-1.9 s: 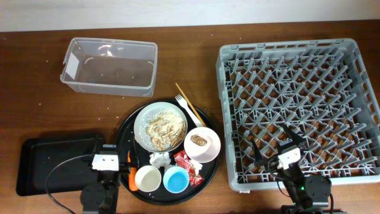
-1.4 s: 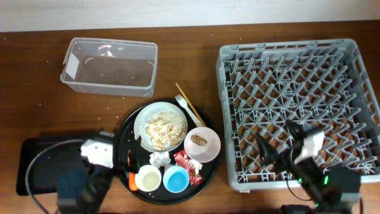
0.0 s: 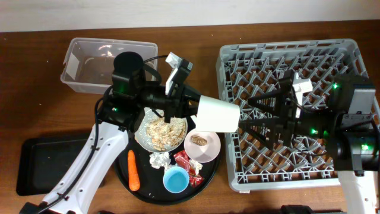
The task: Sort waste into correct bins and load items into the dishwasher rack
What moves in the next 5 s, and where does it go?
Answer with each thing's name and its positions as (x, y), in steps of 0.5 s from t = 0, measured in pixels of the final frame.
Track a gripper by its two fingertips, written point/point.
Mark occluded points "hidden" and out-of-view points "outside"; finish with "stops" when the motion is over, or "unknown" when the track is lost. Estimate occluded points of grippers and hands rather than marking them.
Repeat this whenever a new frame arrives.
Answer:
white cup: (217, 115) (214, 126) (313, 128) (336, 133) (334, 140) (332, 144) hidden (333, 144) (333, 146) stops
blue cup: (176, 180) (176, 180) (176, 180) (173, 160) (170, 135) (174, 112) (220, 88) (285, 79) (301, 94) (318, 110) (328, 119)
robot's left gripper: (213, 106)/(213, 106) (217, 109)/(215, 115) (179, 77)/(177, 95) (176, 84)/(182, 87) (157, 181)/(172, 181) (168, 90)/(168, 90) (177, 94)/(177, 97) (163, 80)/(163, 91) (157, 77)/(165, 82) (127, 181)/(141, 175) (124, 181)/(140, 171)
robot's right gripper: (240, 123)/(249, 100) (226, 135)/(225, 117) (323, 113)/(338, 122) (344, 107)/(368, 133) (279, 95)/(309, 102) (222, 112)/(236, 91) (185, 111)/(189, 97) (344, 100)/(360, 112) (335, 80)/(363, 100) (265, 88)/(296, 92) (266, 88)/(297, 91)

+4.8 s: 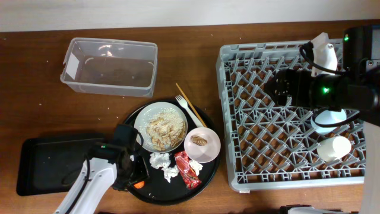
orange carrot: (134, 171) (133, 169) (72, 160) (75, 163) stops
robot's left gripper: (131, 183)/(144, 177) (134, 175)/(139, 171) (68, 164)/(73, 152) (121, 122)/(144, 121) (146, 125)/(170, 129) (152, 133)/(175, 137) (145, 133)/(170, 134) (157, 132)/(180, 138) (202, 156)/(214, 174) (208, 158)/(208, 158) (175, 130)/(175, 130)
robot's right gripper: (265, 88)/(296, 91) (267, 88)/(298, 92) (267, 92)/(298, 95) (279, 91)/(312, 97) (279, 95)/(316, 103) (256, 110)/(287, 116) stops

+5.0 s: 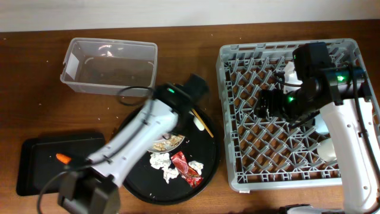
pink bowl: hidden (68, 123) (61, 139) (147, 51) (261, 71) (241, 76) stops
brown food piece: hidden (65, 124) (66, 159) hidden (56, 182) (56, 182) hidden (56, 182) stops
red wrapper: (186, 169) (186, 169) (186, 169) (186, 169) (186, 169) (186, 169) (186, 169) (186, 169) hidden hidden (138, 74)
large crumpled white tissue: (160, 160) (160, 160) (160, 160) (160, 160) (160, 160) (160, 160) (160, 160) (160, 160) hidden hidden (155, 154)
twisted white tissue: (170, 174) (170, 174) (170, 174) (170, 174) (170, 174) (170, 174) (170, 174) (170, 174) hidden hidden (162, 184)
robot's left gripper: (175, 130)/(175, 130) (79, 108)/(79, 108) (58, 137)/(58, 137) (153, 51)/(153, 51) (261, 68)/(261, 68) (234, 69)/(246, 60) (140, 117)/(171, 113) (175, 146)/(185, 151) (185, 176)/(187, 178) (120, 46)/(134, 47) (142, 169)/(168, 171)
robot's right gripper: (255, 112)/(287, 118) (255, 113)/(287, 119) (255, 113)/(287, 119) (294, 78)/(329, 92) (345, 83)/(376, 111) (345, 83)/(376, 111) (299, 87)/(331, 102) (265, 98)/(298, 104) stops

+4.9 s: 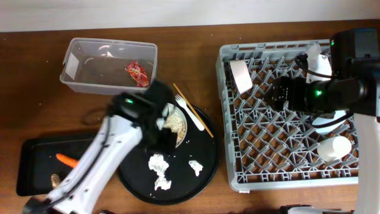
large crumpled white tissue: (158, 163) (144, 114) (129, 65) (125, 54) (127, 69) (130, 83) hidden hidden (127, 86) (127, 86) hidden
small crumpled white tissue: (195, 166) (195, 166) (195, 166) hidden hidden hidden hidden hidden (128, 79) (128, 79) hidden
robot's left gripper: (140, 140)/(168, 143) (155, 177)/(155, 177) (122, 76)/(122, 76) (117, 72)/(140, 67) (187, 162)/(205, 172) (174, 175)/(175, 175) (121, 70)/(141, 68) (153, 177)/(165, 179) (159, 188)/(159, 188) (120, 68)/(136, 65) (160, 112)/(181, 118)

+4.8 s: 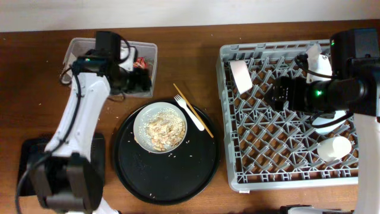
wooden chopstick: (194, 110) (194, 110) (193, 111) (194, 111) (206, 111) (235, 119) (237, 126) (238, 133) stops
white plastic fork: (189, 112) (189, 112) (189, 113) (188, 113) (189, 114) (189, 113) (190, 109) (191, 106) (203, 110) (222, 121) (232, 126)
robot's left gripper: (129, 87)/(150, 84) (104, 121)/(131, 113) (80, 132)/(114, 118) (80, 132)/(114, 118) (80, 131)/(114, 116) (80, 129)/(114, 114) (79, 129)/(113, 114) (78, 129)/(112, 114) (78, 128)/(112, 114) (143, 135)/(166, 140) (173, 148)/(183, 156)
robot's right gripper: (266, 98)/(299, 104) (225, 103)/(240, 100) (193, 117)/(203, 111) (192, 113)/(196, 111) (202, 102)/(203, 102) (231, 118)/(243, 117) (192, 122)/(201, 118) (196, 127)/(199, 126) (235, 111)/(239, 111) (259, 84)/(290, 87) (270, 90)/(302, 95)

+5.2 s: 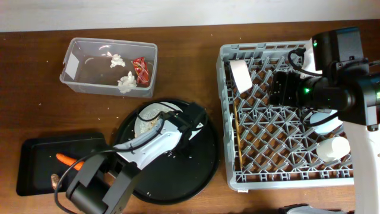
grey plate: (160, 127) (158, 129) (154, 132) (145, 119) (133, 95) (133, 70) (132, 56) (125, 46) (120, 38) (176, 43) (286, 48)
rice and food scraps: (164, 131) (161, 132) (156, 133) (146, 120) (134, 96) (132, 75) (129, 70) (121, 74) stops
round black tray: (166, 152) (166, 153) (165, 157) stops
robot's left gripper: (177, 146)/(179, 148) (177, 145)/(177, 145) (171, 154)/(171, 154) (167, 150)/(167, 150) (152, 116)/(152, 116) (158, 87)/(158, 87) (155, 60)/(155, 60) (136, 39)/(136, 39) (119, 35)/(119, 35) (178, 41)/(178, 41) (285, 63)/(285, 63)
robot's right gripper: (270, 90)/(302, 95) (270, 93)/(302, 98) (270, 92)/(302, 98) (270, 92)/(303, 97) (270, 92)/(303, 97) (270, 92)/(302, 97) (270, 93)/(303, 98) (270, 93)/(303, 98) (270, 94)/(303, 100) (288, 86)/(328, 94) (310, 98)/(353, 107)

